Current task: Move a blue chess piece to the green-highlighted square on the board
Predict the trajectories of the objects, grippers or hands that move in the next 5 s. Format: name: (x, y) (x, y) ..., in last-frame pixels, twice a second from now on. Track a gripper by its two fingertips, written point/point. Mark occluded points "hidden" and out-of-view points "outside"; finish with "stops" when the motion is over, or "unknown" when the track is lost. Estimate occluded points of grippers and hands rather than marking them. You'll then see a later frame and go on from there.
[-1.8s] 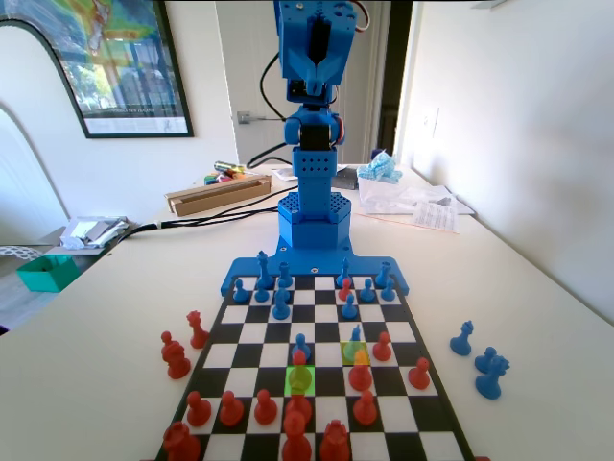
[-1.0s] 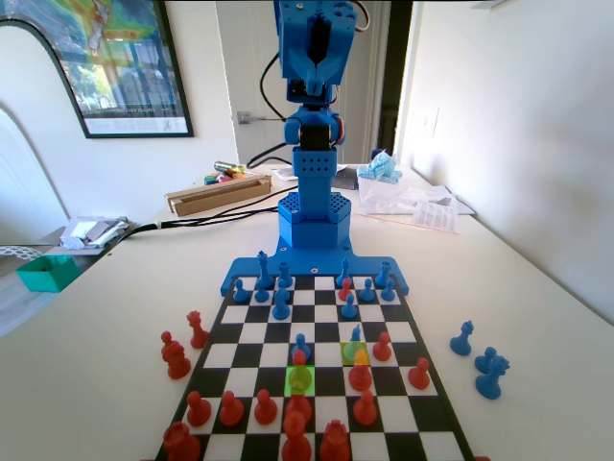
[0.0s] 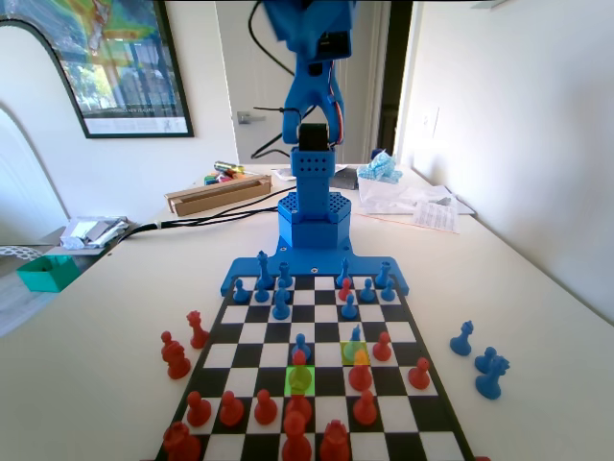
red chess pawn: (299, 372) (299, 372) (299, 372) (299, 372) (299, 372) (299, 372) (299, 372) (299, 372) (298, 372) (295, 372) (278, 342)
gripper: (289, 94)/(295, 93) (245, 225)/(256, 226) (270, 317)/(291, 319) (275, 365)/(293, 366) (284, 377)/(302, 379) (290, 382)/(308, 382) (290, 387)/(309, 387) (289, 396)/(308, 397) (290, 395)/(300, 396) (285, 397)/(289, 397) (278, 364)/(282, 364)

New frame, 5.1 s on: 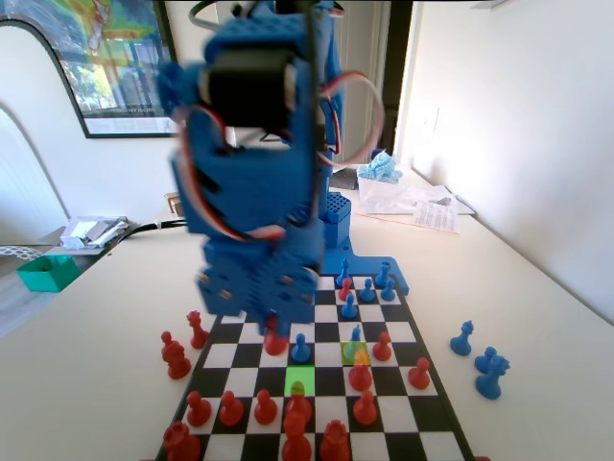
red chess pawn: (274, 335) (121, 312) (101, 341) (137, 355) (143, 365) stops
gripper: (264, 354)/(268, 354) (115, 333)/(118, 334) (93, 358)/(95, 360) (132, 370)/(133, 372) (139, 380)/(146, 386) (162, 353)/(177, 361) (190, 316)/(210, 322) (296, 308)/(319, 313) (341, 323)/(361, 329) (349, 347)/(368, 354) (349, 346)/(369, 351)

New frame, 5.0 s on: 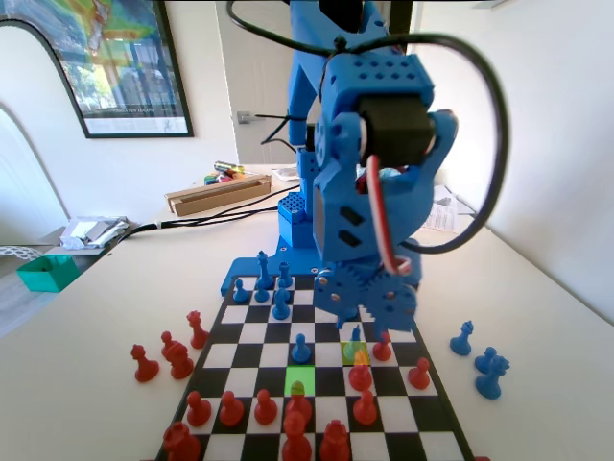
blue chess knight: (354, 345) (354, 345) (354, 345) (354, 345) (356, 344) (350, 342) (322, 335) (310, 347) (302, 364) (301, 369) (300, 371)
gripper: (349, 346)/(369, 351) (346, 351)/(365, 356) (346, 354)/(365, 359) (345, 360)/(360, 363) (348, 359)/(350, 359) (345, 347)/(347, 347) (317, 340)/(319, 341) (297, 375)/(299, 376) (291, 384)/(294, 384) (294, 381)/(296, 382) (294, 380)/(313, 386)

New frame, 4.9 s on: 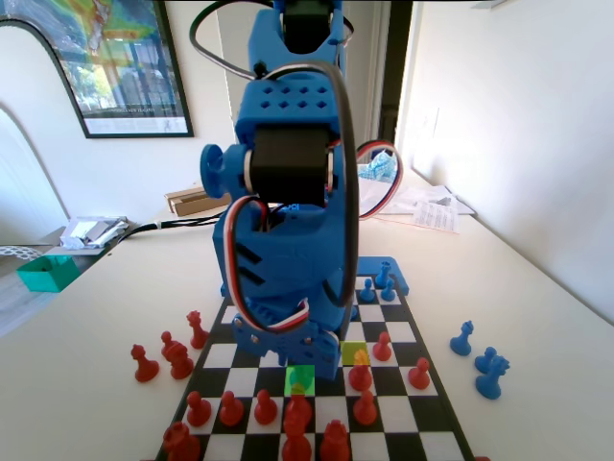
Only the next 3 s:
gripper: (294, 382)/(311, 388) (291, 378)/(314, 385) (297, 246)/(307, 246) (295, 132)/(295, 132) (304, 128)/(304, 128) (307, 137)/(307, 137) (310, 114)/(310, 114)

